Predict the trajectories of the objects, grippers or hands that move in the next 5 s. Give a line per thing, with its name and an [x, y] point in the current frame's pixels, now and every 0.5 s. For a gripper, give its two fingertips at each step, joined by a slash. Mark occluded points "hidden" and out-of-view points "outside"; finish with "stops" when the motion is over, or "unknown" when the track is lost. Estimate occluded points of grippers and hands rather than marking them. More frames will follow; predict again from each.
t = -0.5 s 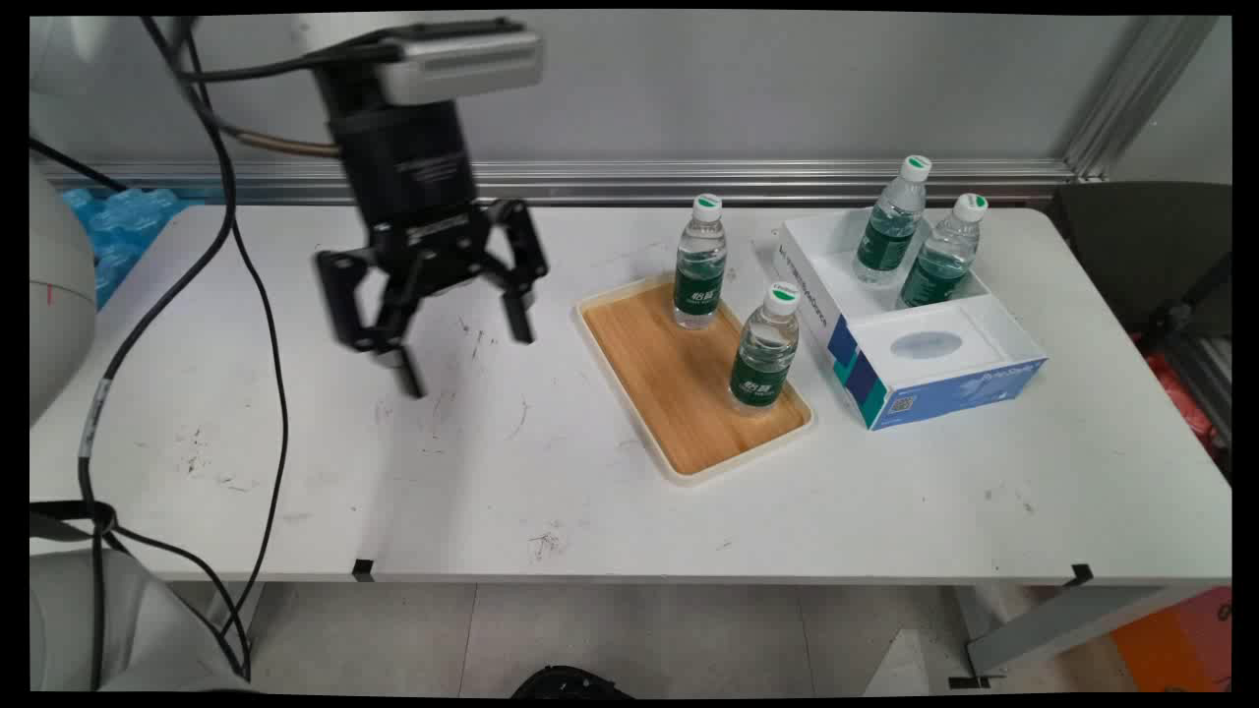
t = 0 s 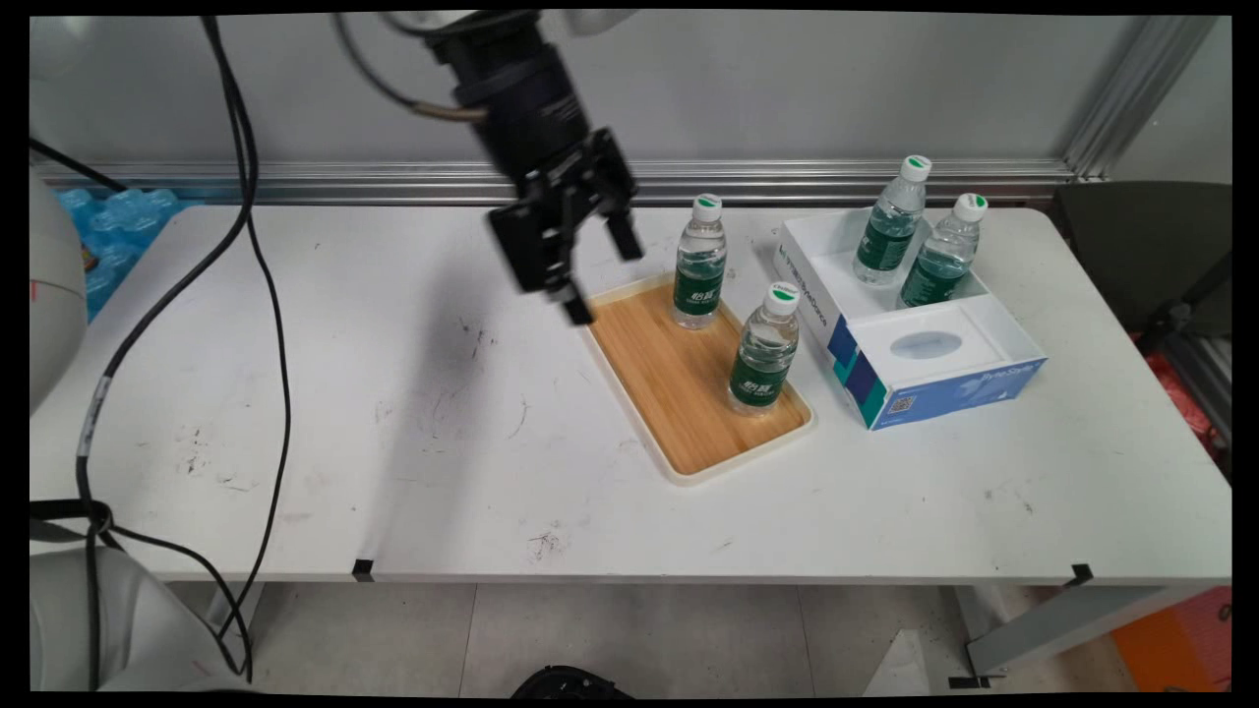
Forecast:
clear water bottle with green label: [891, 224] [891, 224] [891, 224] [891, 224] [891, 224] [891, 224] [891, 224] [896, 215] [911, 177] [918, 116] [881, 81]
black two-finger gripper: [584, 323]/[633, 258] [692, 240]/[710, 201] [790, 171]/[782, 153] [833, 188]/[821, 164] [876, 204]/[859, 176] [898, 217]/[880, 188] [913, 229]/[895, 199] [920, 221]/[904, 198] [938, 185]/[920, 161] [949, 121]/[930, 99] [916, 73]/[899, 55]

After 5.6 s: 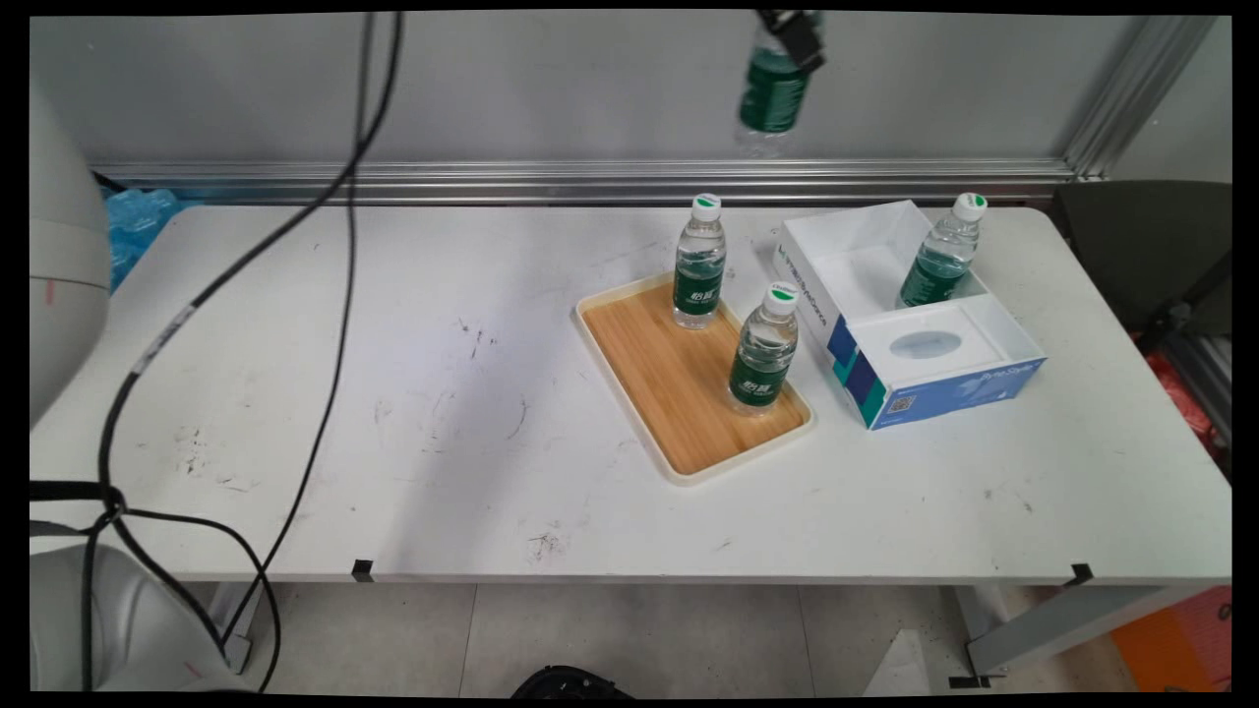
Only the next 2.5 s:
clear water bottle with green label: [781, 71] [668, 111] [602, 161] [614, 221] [634, 259] [645, 273]
black two-finger gripper: [811, 67]/[805, 45] [694, 114]/[698, 88] [622, 177]/[629, 146] [631, 236]/[638, 204] [649, 272]/[655, 241] [659, 287]/[665, 256]

